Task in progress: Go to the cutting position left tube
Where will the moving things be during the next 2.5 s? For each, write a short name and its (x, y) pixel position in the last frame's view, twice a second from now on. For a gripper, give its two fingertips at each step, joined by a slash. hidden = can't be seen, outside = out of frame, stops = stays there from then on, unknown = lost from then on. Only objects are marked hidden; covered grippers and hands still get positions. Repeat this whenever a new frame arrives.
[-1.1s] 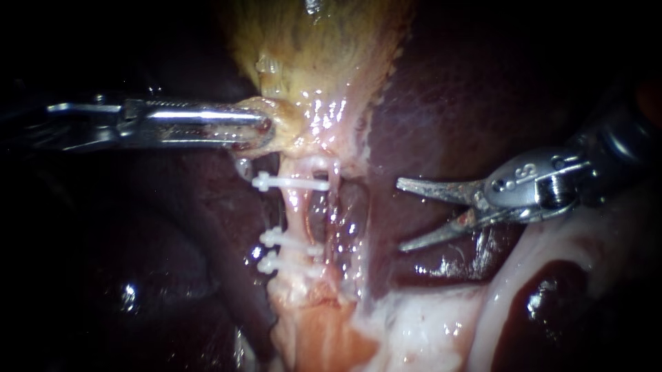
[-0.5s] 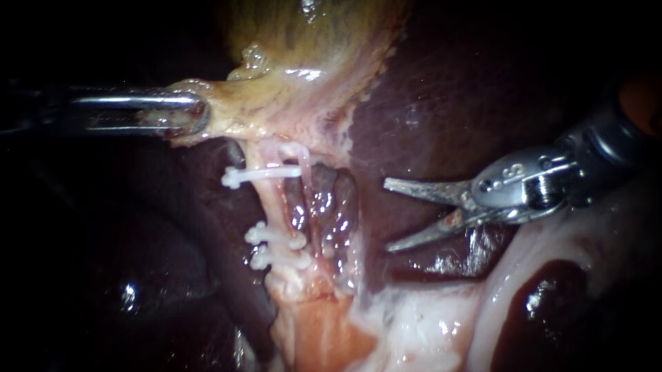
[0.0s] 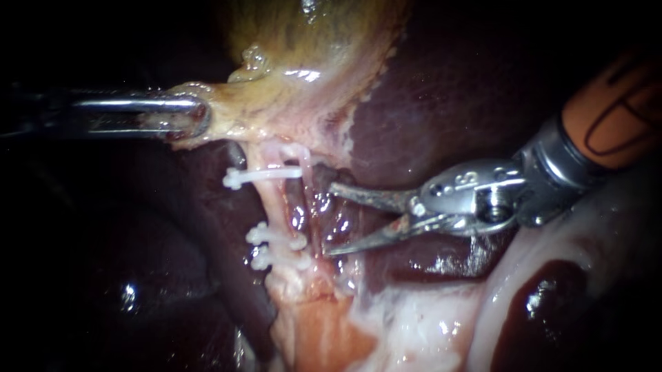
pale duct with white clips: (278, 216) (279, 216) (279, 216) (274, 217) (266, 223) (264, 222)
right gripper: (330, 188)/(326, 253) (298, 192)/(290, 250) (277, 194)/(248, 239) (245, 196)/(214, 239) (201, 205)/(196, 257) (195, 200)/(191, 254)

